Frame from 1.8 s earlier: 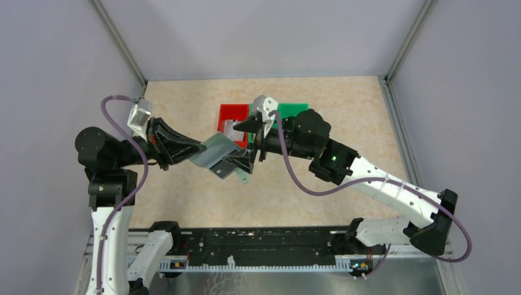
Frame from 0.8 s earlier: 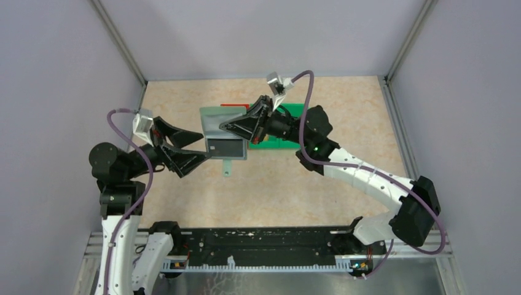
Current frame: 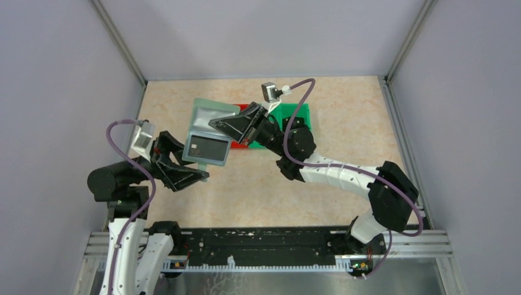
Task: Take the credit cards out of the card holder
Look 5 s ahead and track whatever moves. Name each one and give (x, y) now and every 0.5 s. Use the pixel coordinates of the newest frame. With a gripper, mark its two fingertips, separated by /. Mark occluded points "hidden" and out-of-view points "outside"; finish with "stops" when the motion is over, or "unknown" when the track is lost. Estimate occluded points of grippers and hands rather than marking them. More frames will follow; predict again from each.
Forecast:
grey-green card holder: (210, 133) (211, 134) (211, 136) (212, 135) (217, 131) (218, 137) (218, 146) (217, 143) (216, 143) (216, 141) (215, 138)
robot's left gripper: (209, 156)/(209, 171) (209, 158)/(209, 165) (209, 161)/(209, 167) (208, 160)/(208, 160) (209, 150)/(209, 150) (208, 155)/(208, 155) (209, 163)/(209, 163) (210, 164)/(210, 164) (210, 165)/(210, 165) (210, 165)/(210, 165) (210, 160)/(210, 160)
robot's right gripper: (209, 121)/(209, 121) (211, 122)/(211, 121) (210, 125)/(209, 125) (215, 129)/(211, 127) (264, 109)/(266, 104) (239, 145)/(238, 136) (229, 155)/(227, 149) (222, 157)/(220, 153) (219, 147)/(218, 142) (218, 147)/(217, 143) (216, 140)/(216, 138)

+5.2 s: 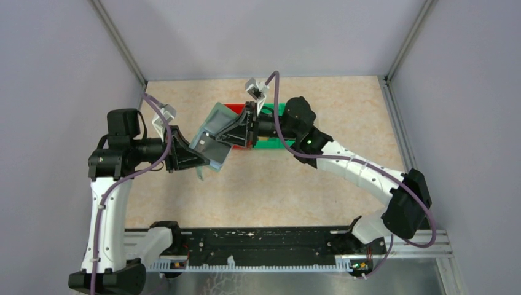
grey-green card holder: (215, 136) (215, 139) (216, 142) (216, 145) (216, 148) (216, 150) (217, 148) (216, 144) (219, 143) stops
black credit card: (212, 147) (212, 150) (212, 153) (212, 155) (212, 157) (212, 159) (213, 159) (209, 153) (211, 150) (214, 152) (215, 147)
robot's left gripper: (210, 159)/(210, 160) (210, 160)/(210, 161) (210, 163)/(210, 164) (208, 165)/(208, 166) (208, 166)/(209, 167) (208, 167)/(208, 168) (208, 155)/(210, 176) (212, 155)/(212, 174) (211, 160)/(209, 171) (209, 162)/(208, 170) (210, 161)/(209, 161)
robot's right gripper: (215, 139)/(215, 137) (213, 140)/(213, 140) (218, 144)/(218, 144) (222, 148)/(223, 145) (227, 141)/(236, 123) (225, 146)/(229, 126) (221, 144)/(221, 143) (225, 137)/(224, 137) (231, 138)/(231, 137) (233, 142)/(233, 141) (235, 146)/(233, 143)

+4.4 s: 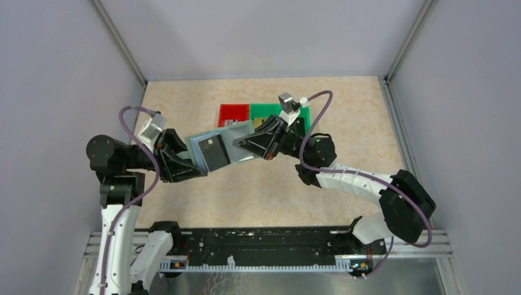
black credit card: (214, 152) (215, 148) (216, 144) stops
robot's left gripper: (209, 162)/(207, 170) (209, 161)/(209, 162) (211, 156)/(211, 156) stops
robot's right gripper: (233, 141)/(233, 140) (234, 145)/(233, 144) (262, 119)/(262, 110) (228, 141)/(228, 135) (230, 148)/(231, 144) (227, 146)/(227, 143) (226, 143)/(226, 143) (233, 142)/(232, 142) (237, 142)/(237, 142) (229, 134)/(229, 131) (222, 134)/(223, 132)

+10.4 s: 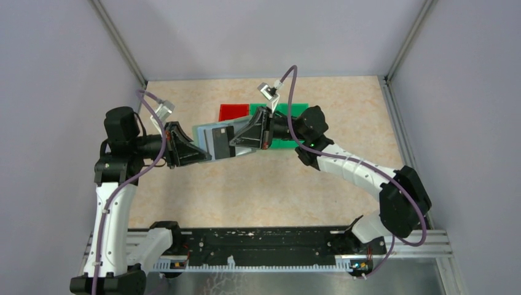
grey-green card holder: (224, 139) (225, 139) (225, 150) (232, 181) (234, 192) (237, 190) stops
black credit card: (224, 142) (264, 123) (292, 127) stops
robot's left gripper: (211, 155)/(211, 155) (212, 154)/(212, 154) (210, 160)/(211, 160) (216, 182)/(216, 182) (222, 178)/(222, 178) (227, 169)/(229, 186) (227, 158)/(232, 182) (169, 131)/(186, 137) (181, 147)/(197, 150) (184, 144)/(202, 149) (185, 138)/(204, 143)
robot's right gripper: (229, 141)/(229, 141) (268, 121)/(268, 120) (297, 124)/(298, 124) (295, 121)/(295, 121) (287, 121)/(296, 124) (291, 120)/(307, 123) (298, 132)/(318, 135) (335, 146)/(356, 156) (345, 142)/(368, 152) (344, 142)/(368, 149) (344, 140)/(368, 146)

